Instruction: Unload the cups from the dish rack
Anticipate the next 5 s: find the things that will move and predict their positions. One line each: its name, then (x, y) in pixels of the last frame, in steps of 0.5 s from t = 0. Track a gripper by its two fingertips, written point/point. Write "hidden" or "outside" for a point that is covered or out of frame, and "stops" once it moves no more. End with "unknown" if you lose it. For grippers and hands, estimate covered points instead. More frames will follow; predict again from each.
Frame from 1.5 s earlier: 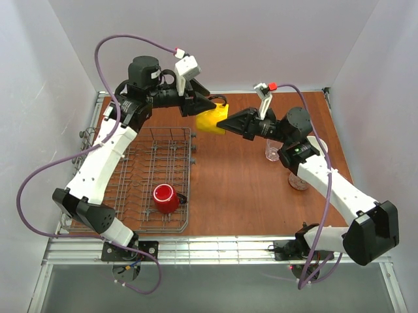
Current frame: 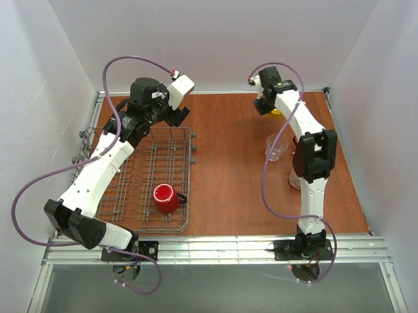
yellow mug: (274, 106) (283, 118) (287, 124) stops
red mug: (167, 198) (167, 198) (167, 198) (167, 198) (167, 198) (167, 198) (167, 197) (166, 196) (164, 193) (159, 180) (161, 145)
robot's left gripper: (171, 102)/(186, 116) (171, 102)/(186, 116) (171, 102)/(186, 116) (172, 125)/(182, 140) (181, 171)/(179, 187) (181, 190)/(178, 205) (179, 191)/(177, 201) (178, 198)/(178, 198) (175, 194)/(175, 194) (170, 185)/(170, 186) (170, 138)/(170, 138)
robot's right gripper: (269, 114)/(269, 114) (283, 130)/(283, 130) (279, 130)/(284, 129) (279, 118)/(287, 116) (280, 111)/(289, 109) (277, 118)/(286, 116) (276, 119)/(285, 117) (276, 119)/(285, 117) (276, 119)/(285, 117) (276, 118)/(285, 116) (255, 119)/(263, 116)

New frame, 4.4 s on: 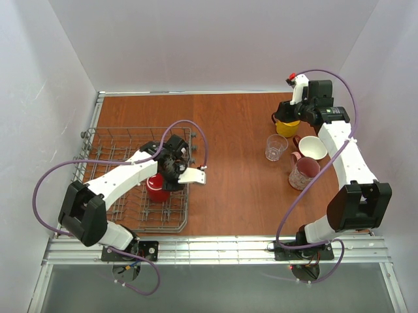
red mug: (159, 187) (156, 151) (180, 121) (187, 121) (189, 119) (194, 121) (214, 118) (245, 109) (259, 122) (257, 126) (257, 126)
robot's left gripper: (172, 187)/(172, 187) (167, 145)/(167, 145) (188, 108)/(188, 108) (195, 106)/(195, 107) (197, 106)/(197, 106) (194, 104)/(198, 110) (185, 97)/(197, 112) (177, 97)/(190, 111) stops
robot's right gripper: (276, 118)/(285, 116) (262, 118)/(270, 115) (212, 128)/(215, 120) (199, 130)/(198, 124) (199, 126)/(199, 126) (200, 127)/(200, 127) (211, 125)/(211, 125) (239, 116)/(239, 116) (254, 126)/(254, 126) (253, 131)/(253, 131) (251, 129)/(258, 124)

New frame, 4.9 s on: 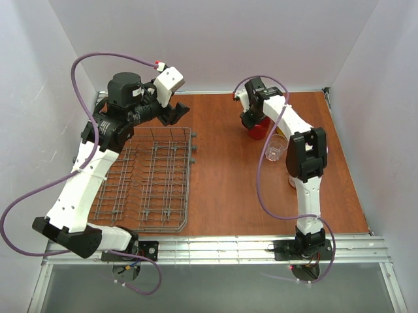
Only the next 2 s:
robot's left gripper: (175, 98)/(188, 112) (164, 120)/(178, 132) (122, 145)/(140, 151) (114, 161)/(132, 164) (113, 161)/(131, 164)
robot's right gripper: (251, 131)/(257, 126) (267, 112)/(291, 104) (296, 148)/(322, 150) (320, 155)/(348, 165) (323, 157)/(348, 170)

